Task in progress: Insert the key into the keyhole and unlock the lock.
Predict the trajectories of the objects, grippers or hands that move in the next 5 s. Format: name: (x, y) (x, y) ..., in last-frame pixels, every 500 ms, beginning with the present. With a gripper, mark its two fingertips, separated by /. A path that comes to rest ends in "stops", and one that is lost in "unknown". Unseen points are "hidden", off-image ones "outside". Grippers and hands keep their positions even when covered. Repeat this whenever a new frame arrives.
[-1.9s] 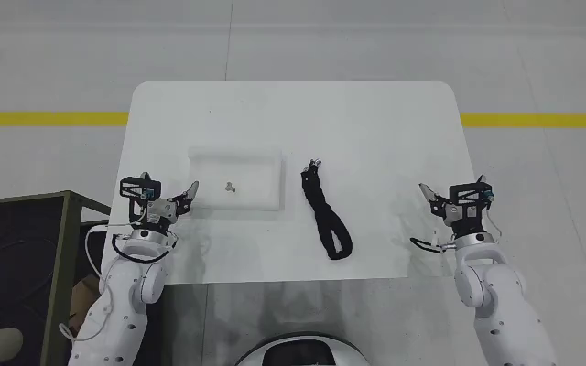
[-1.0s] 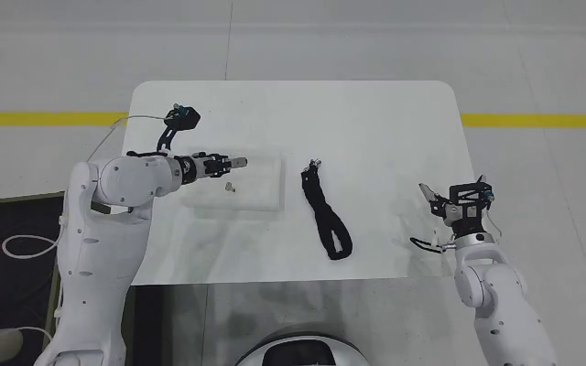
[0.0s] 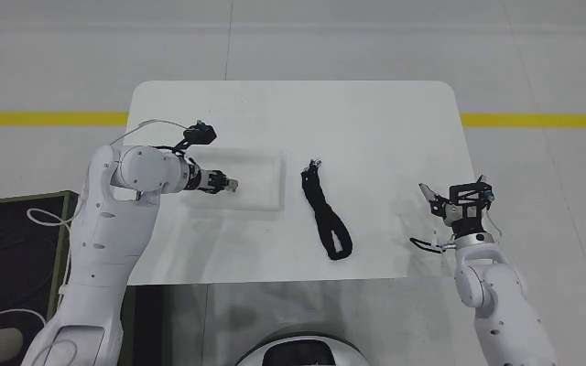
small silver key: (230, 188) (230, 188) (231, 188) (233, 188) (229, 184) (240, 124) (234, 120) stops
robot's left gripper: (218, 182)/(239, 184) (222, 181)/(238, 183) (226, 183)/(234, 184) (230, 185)/(230, 185) (226, 177)/(227, 177) (234, 122)/(234, 122) (224, 121)/(224, 120) stops
robot's right gripper: (419, 186)/(480, 179) (419, 186)/(480, 179) (419, 186)/(480, 179) (419, 186)/(480, 179) (419, 186)/(480, 179) (419, 186)/(480, 179) (419, 186)/(480, 179) (336, 182)/(372, 167) (318, 192)/(350, 178) (274, 220)/(297, 197) (276, 193)/(310, 179)

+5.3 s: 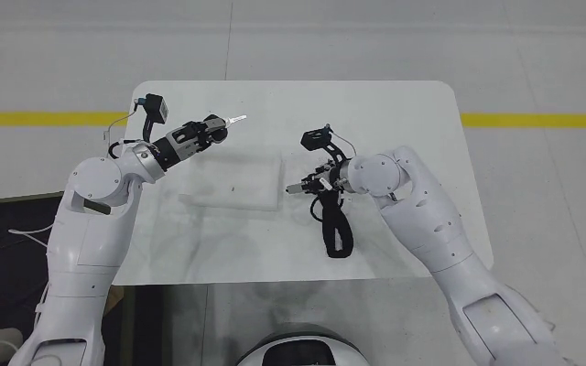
black sleeved chain lock: (332, 213) (335, 210) (333, 208) (330, 208) (335, 210) (336, 212) (339, 215) (343, 219) (342, 218) (339, 208) (339, 193)
robot's right gripper: (287, 191)/(325, 178) (299, 183)/(334, 173) (317, 178)/(320, 177) (309, 189)/(311, 188) (301, 188)/(329, 177) (303, 186)/(319, 180) (319, 182)/(320, 182) (317, 195)/(325, 193) (323, 194)/(331, 192) (317, 179)/(319, 179) (327, 169)/(328, 169)

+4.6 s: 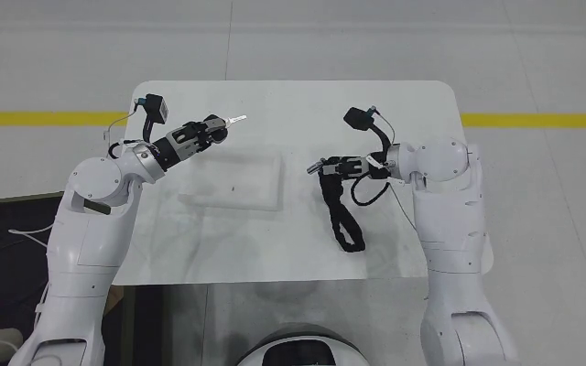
small silver key: (234, 120) (240, 119) (268, 139) (296, 158) (306, 160) (304, 152) (297, 143) (295, 143) (295, 150) (295, 156) (295, 156)
black sleeved chain lock: (338, 204) (339, 190) (354, 185) (370, 180) (375, 177) (367, 180) (355, 183) (350, 185) (348, 184) (345, 186) (344, 191)
robot's left gripper: (224, 121)/(224, 120) (229, 120)/(228, 120) (250, 126)/(250, 125) (284, 157)/(283, 157) (291, 157)/(291, 156) (306, 160)/(305, 159) (299, 154)/(299, 153) (279, 150)/(278, 149) (279, 156)/(279, 156) (283, 160)/(283, 159) (283, 160)/(283, 159)
robot's right gripper: (322, 172)/(324, 172) (335, 158)/(335, 159) (365, 142)/(362, 143) (387, 143)/(382, 146) (394, 137)/(388, 140) (379, 141)/(374, 143) (374, 149)/(368, 151) (325, 195)/(324, 197) (329, 195)/(330, 195) (343, 165)/(344, 165) (335, 183)/(346, 184)

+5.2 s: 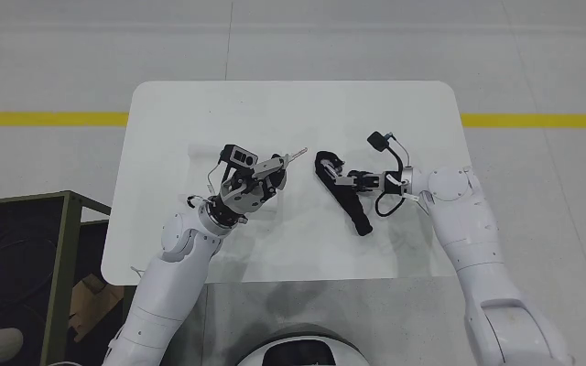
small silver key: (295, 156) (295, 156) (295, 156) (295, 156) (295, 156) (295, 156) (295, 156) (295, 159) (298, 165) (302, 169) (306, 173)
black sleeved chain lock: (344, 191) (344, 191) (344, 191) (344, 191) (345, 189) (347, 187) (357, 180) (362, 179) (361, 183) (359, 185) (358, 188)
robot's left gripper: (283, 160)/(283, 159) (283, 160)/(283, 159) (283, 160)/(283, 159) (283, 160)/(283, 159) (283, 160)/(283, 159) (283, 160)/(283, 159) (283, 160)/(283, 159) (283, 160)/(283, 159) (282, 168)/(282, 168) (296, 182)/(296, 182) (294, 174)/(294, 174)
robot's right gripper: (336, 182)/(351, 184) (329, 190)/(364, 169) (332, 191)/(353, 180) (331, 190)/(347, 183) (339, 185)/(340, 185) (345, 176)/(347, 175) (355, 154)/(356, 154) (366, 151)/(366, 151) (401, 144)/(399, 145) (378, 160)/(376, 161) (356, 174)/(355, 174)

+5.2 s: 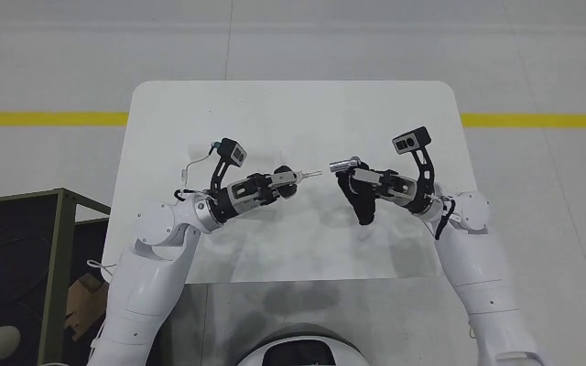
small silver key: (308, 175) (308, 174) (308, 173) (307, 174) (302, 180) (296, 187) (295, 192) (301, 198) (303, 198) (304, 198) (306, 194)
black sleeved chain lock: (357, 188) (353, 192) (349, 195) (345, 199) (346, 204) (347, 208) (346, 213) (342, 217) (342, 220) (340, 219) (339, 214)
robot's left gripper: (296, 174)/(295, 174) (297, 173)/(297, 172) (298, 174)/(297, 174) (301, 176)/(301, 176) (289, 183)/(289, 183) (274, 191)/(274, 191) (286, 196)/(286, 196) (290, 198)/(290, 198) (293, 198)/(293, 198) (296, 198)/(295, 198) (300, 195)/(300, 195)
robot's right gripper: (351, 174)/(350, 175) (347, 177)/(346, 178) (344, 179)/(343, 180) (341, 182)/(340, 182) (356, 178)/(355, 178) (354, 187)/(353, 187) (341, 199)/(340, 200) (338, 203)/(337, 203) (339, 204)/(338, 205) (336, 204)/(335, 204) (336, 199)/(335, 199)

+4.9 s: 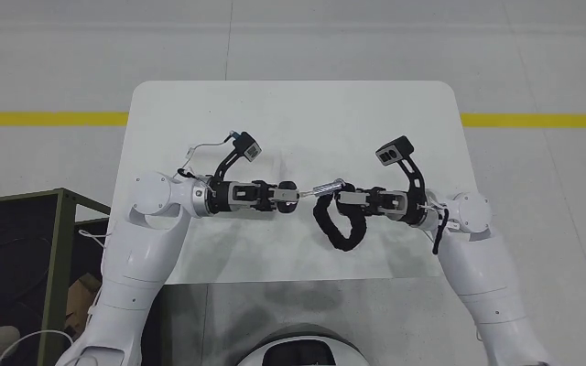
small silver key: (306, 194) (308, 194) (309, 196) (309, 198) (307, 184) (307, 185) (306, 188) (310, 190) (310, 188) (308, 183) (307, 177)
black sleeved chain lock: (340, 214) (338, 215) (337, 218) (340, 218) (340, 207) (342, 207) (338, 210) (339, 209) (339, 205) (336, 203) (334, 202)
robot's left gripper: (299, 195)/(299, 195) (303, 196)/(303, 195) (305, 196)/(305, 196) (306, 199)/(305, 197) (295, 196)/(282, 185) (299, 191)/(294, 185) (303, 189)/(303, 189) (305, 191)/(305, 191) (310, 186)/(310, 187) (314, 187)/(314, 187) (307, 180)/(308, 181)
robot's right gripper: (337, 199)/(336, 199) (335, 198)/(334, 198) (333, 205)/(332, 205) (335, 204)/(335, 204) (343, 187)/(342, 187) (340, 189)/(339, 189) (334, 195)/(333, 195) (335, 194)/(335, 194) (339, 186)/(339, 187) (337, 183)/(336, 184) (337, 179)/(336, 179)

